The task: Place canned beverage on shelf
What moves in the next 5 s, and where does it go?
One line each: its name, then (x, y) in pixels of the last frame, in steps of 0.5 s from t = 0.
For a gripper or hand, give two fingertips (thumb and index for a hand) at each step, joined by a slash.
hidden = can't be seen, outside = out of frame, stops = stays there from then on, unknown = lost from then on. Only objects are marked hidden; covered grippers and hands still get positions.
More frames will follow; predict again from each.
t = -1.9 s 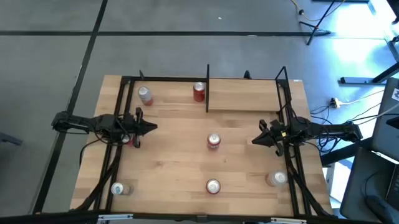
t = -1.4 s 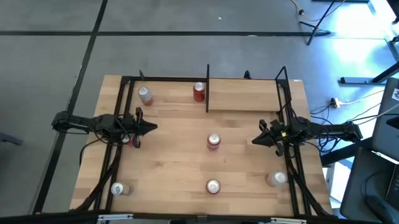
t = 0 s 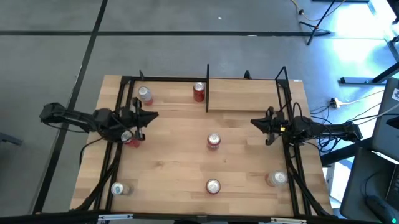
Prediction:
red soda can: (214, 142) (214, 142) (214, 142) (214, 142) (214, 142) (214, 142) (215, 142) (218, 138) (223, 121) (227, 92) (224, 83)
robot's left gripper: (159, 113)/(159, 114) (185, 121)/(185, 121) (206, 121)/(207, 129) (217, 123)/(217, 138) (216, 127)/(218, 140) (216, 129)/(217, 143) (215, 134)/(216, 147) (216, 136)/(217, 145) (226, 114)/(227, 125) (224, 81)/(228, 90) (223, 74)/(227, 83)
robot's right gripper: (251, 121)/(251, 121) (252, 121)/(252, 120) (251, 127)/(251, 127) stops

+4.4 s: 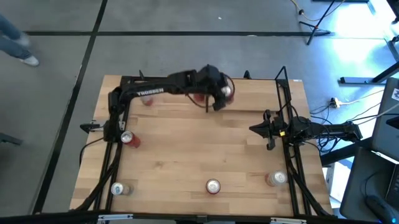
red soda can: (228, 95) (224, 82) (224, 88) (220, 90) (219, 91) (219, 91) (218, 88) stops
hand on the left: outside outside (203, 223)/(202, 217) (199, 222)/(197, 216) (201, 222)/(199, 213) (202, 222)/(199, 216) (202, 222)/(197, 215) outside outside (162, 222)/(157, 216) outside
robot's left gripper: (225, 86)/(228, 95) (223, 74)/(226, 82) (223, 79)/(226, 87) (219, 82)/(222, 89) (219, 82)/(223, 91) (220, 82)/(224, 92) (217, 76)/(221, 87) (218, 75)/(223, 88) (201, 70)/(207, 83) (190, 73)/(197, 84) (194, 97)/(197, 109)

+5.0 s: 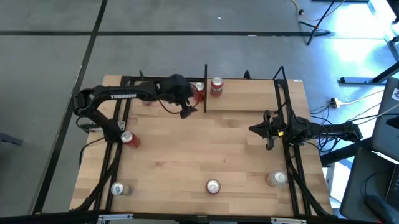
robot's left gripper: (194, 97)/(197, 109) (189, 86)/(195, 99) (189, 84)/(194, 95) (169, 87)/(175, 98) (158, 103)/(166, 113) (176, 119)/(180, 132) (202, 150)/(200, 165) (216, 171)/(210, 186) (216, 176)/(209, 191) (217, 181)/(209, 194) (220, 178)/(211, 191)

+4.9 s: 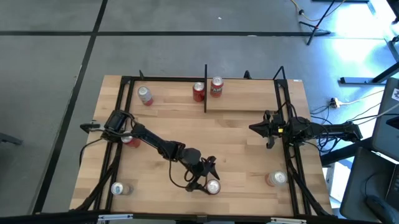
red soda can: (213, 186) (217, 178) (220, 155) (222, 119) (221, 117) (219, 131) (218, 135) stops
robot's left gripper: (219, 180)/(210, 193) (221, 174)/(216, 183) (222, 147)/(221, 157) (226, 113)/(225, 122) (222, 104)/(221, 113) (219, 127)/(217, 136) (220, 130)/(218, 141) (220, 126)/(219, 139) (211, 125)/(210, 138) (201, 132)/(200, 144) (202, 134)/(201, 147)
robot's right gripper: (249, 127)/(249, 127) (249, 127)/(249, 127) (249, 124)/(250, 124) (250, 122)/(250, 122) (250, 122)/(250, 121) (248, 123)/(248, 122) (244, 123)/(244, 123) (243, 129)/(243, 122) (235, 131)/(236, 119) (219, 129)/(221, 116) (214, 138)/(215, 122)

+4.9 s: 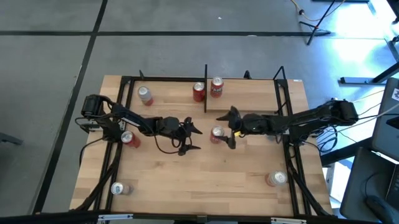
red soda can: (216, 135) (216, 135) (217, 131) (220, 114) (218, 101) (215, 97) stops
robot's right gripper: (214, 136)/(216, 120) (215, 138)/(217, 124) (213, 137)/(215, 127) (216, 115)/(221, 106) (214, 100)/(219, 92) (211, 98)/(217, 90) (210, 99)/(217, 90) (219, 101)/(226, 88) (246, 121)/(255, 109) (266, 124)/(278, 115) (271, 129)/(284, 120)

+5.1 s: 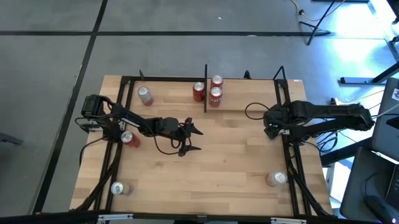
robot's left gripper: (203, 135)/(201, 148) (203, 135)/(201, 148) (203, 135)/(201, 148) (203, 135)/(201, 148) (203, 137)/(201, 150) (203, 137)/(201, 150) (203, 137)/(200, 150) (203, 138)/(200, 151) (202, 138)/(200, 151) (195, 138)/(194, 151) (176, 145)/(179, 158)
robot's right gripper: (271, 130)/(284, 121) (273, 134)/(281, 127) (268, 129)/(273, 122) (251, 104)/(255, 96) (238, 90)/(241, 83) (231, 89)/(234, 82) (231, 89)/(234, 80) (232, 88)/(236, 78) (240, 94)/(244, 83) (235, 112)/(238, 100) (225, 125)/(225, 111)

